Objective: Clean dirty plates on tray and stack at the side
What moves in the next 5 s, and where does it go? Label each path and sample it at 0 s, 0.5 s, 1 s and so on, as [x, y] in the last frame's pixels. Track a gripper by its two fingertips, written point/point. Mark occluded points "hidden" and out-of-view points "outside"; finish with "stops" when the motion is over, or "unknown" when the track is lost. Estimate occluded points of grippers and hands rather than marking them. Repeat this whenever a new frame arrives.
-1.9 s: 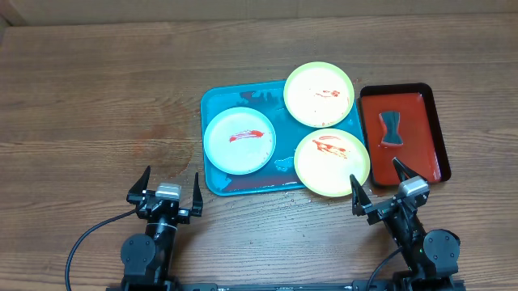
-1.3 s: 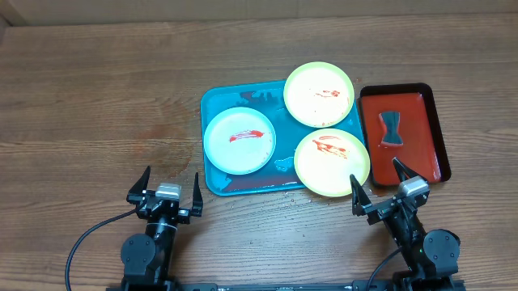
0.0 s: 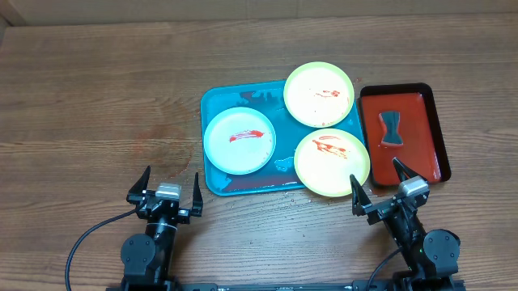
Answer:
robot's left gripper: [151, 168]/[195, 174] [151, 168]/[195, 174] [151, 167]/[195, 173] [161, 165]/[205, 178] [169, 134]/[211, 151] [182, 110]/[220, 112] [199, 115]/[231, 110] [211, 96]/[240, 104] [209, 107]/[232, 120] [212, 128]/[227, 135] [211, 139]/[226, 141]
robot's right gripper: [351, 176]/[391, 160] [351, 176]/[391, 160] [351, 175]/[392, 159] [352, 175]/[393, 158] [359, 149]/[403, 134] [341, 121]/[380, 115] [329, 123]/[364, 119] [329, 123]/[364, 119] [331, 125]/[366, 121] [334, 125]/[370, 122] [334, 125]/[371, 122]

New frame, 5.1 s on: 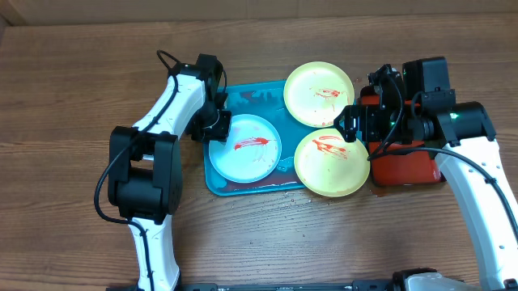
light blue plate: [245, 148] [248, 146] [251, 144] [253, 141] [256, 140] stops
red and green sponge: hidden hidden hidden [391, 129] [391, 129] [392, 131] [393, 133] [392, 117] [347, 117] [279, 123] [284, 137]
robot's left gripper: [210, 142]/[224, 143] [211, 148]/[220, 147] [215, 151]/[216, 151] [221, 148]/[221, 148] [223, 147]/[223, 147] [223, 146]/[223, 146] stops
robot's right gripper: [334, 125]/[371, 122] [334, 125]/[371, 122] [336, 123]/[371, 120] [373, 117]/[404, 125] [379, 132]/[405, 139] [391, 140]/[392, 140] [394, 145]/[394, 145] [399, 127]/[399, 127] [376, 126]/[377, 126] [287, 135]/[287, 135] [285, 149]/[285, 149]

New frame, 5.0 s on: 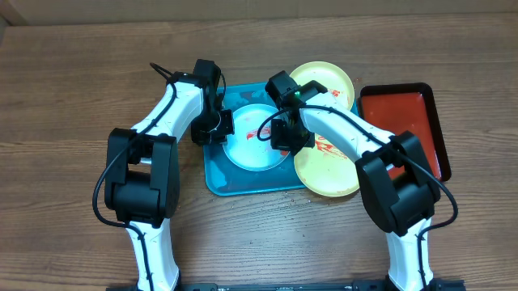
red and green sponge: [284, 137] [274, 141] [269, 146] [280, 132] [259, 148] [268, 138] [270, 137] [268, 135] stops
robot's right gripper: [285, 149]/[285, 149] [271, 152]/[271, 152] [271, 155]/[271, 155] [279, 139]/[280, 139] [258, 157]/[258, 157] [280, 136]/[280, 136] [264, 152]/[264, 152] [280, 136]/[281, 136] [263, 143]/[275, 143] [260, 137]/[269, 135] [265, 138]/[265, 137]

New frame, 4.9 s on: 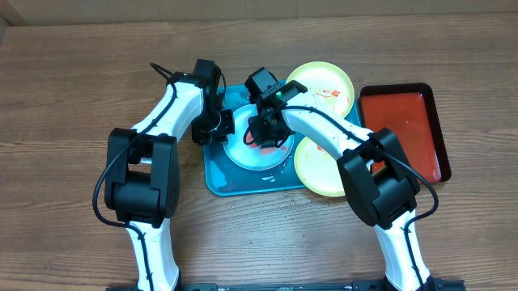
light blue plate: [258, 137] [258, 136] [257, 137] [257, 137] [257, 136] [257, 135] [256, 133] [253, 132] [248, 134] [253, 130] [261, 133]
red and green sponge: [265, 133] [274, 124] [261, 138] [262, 144] [267, 128] [260, 135] [266, 141] [257, 139] [235, 141] [253, 114] [284, 121]
robot's left gripper: [226, 143]/[226, 143] [226, 143]/[226, 143] [226, 143]/[226, 143] [224, 143]/[225, 143] [225, 143]/[225, 143] [225, 143]/[225, 143] [230, 141]/[230, 141] [214, 144]/[214, 144] [217, 142]/[218, 142] stops
robot's right gripper: [264, 138]/[265, 138] [274, 128]/[274, 128] [257, 136]/[257, 136] [259, 157]/[259, 157] [278, 121]/[278, 121] [249, 152]/[249, 152] [277, 143]/[277, 143] [257, 144]/[257, 144] [232, 143]/[232, 143] [254, 111]/[254, 111] [287, 126]/[287, 126]

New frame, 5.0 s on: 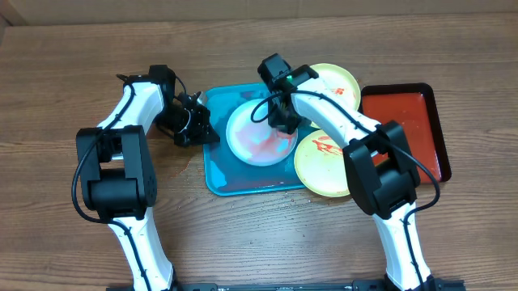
light blue plate: [261, 133] [253, 140] [255, 141] [257, 141] [257, 135] [254, 128] [253, 131] [247, 134] [224, 123] [212, 120] hidden
red and green sponge: [284, 121] [275, 133] [267, 139] [260, 145] [259, 146] [273, 123] [254, 121] [282, 92] [328, 78] [346, 75] [347, 76]
robot's left gripper: [219, 140]/[219, 140] [216, 132]/[229, 127] [223, 137]/[228, 135] [226, 139]/[227, 139] [225, 141]/[225, 141] [223, 142]/[223, 142] [221, 143]/[222, 143] [216, 145]/[216, 144] [187, 124]/[187, 124] [177, 127]/[177, 127] [186, 114]/[186, 115]
robot's right gripper: [287, 126]/[287, 126] [275, 137]/[275, 137] [275, 137]/[275, 137] [255, 150]/[255, 150] [259, 156]/[259, 156] [282, 123]/[282, 123] [248, 116]/[248, 116] [277, 98]/[277, 98] [343, 79]/[343, 79] [348, 78]/[348, 78] [350, 80]/[350, 80]

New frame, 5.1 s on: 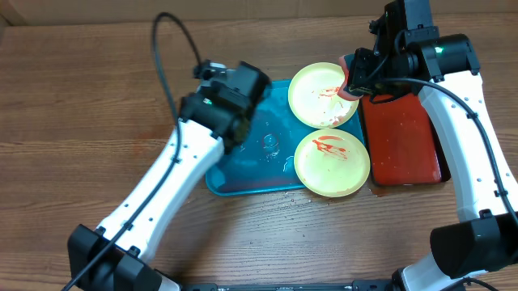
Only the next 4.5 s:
light blue plate: hidden [238, 81] [244, 84] [222, 108] [146, 114] [159, 132] stops
red and green sponge: [347, 77] [348, 78] [348, 79] [348, 80] [348, 81] [348, 81] [348, 81] [349, 82] [352, 86] [352, 86]
robot's left gripper: [191, 110]/[191, 110] [211, 91]/[211, 91] [218, 95]/[218, 95] [182, 108]/[182, 108] [113, 130]/[113, 130] [128, 150]/[131, 147] [123, 139]/[141, 128] [250, 115]/[276, 114] [284, 149]/[302, 149] [302, 155]/[302, 155]

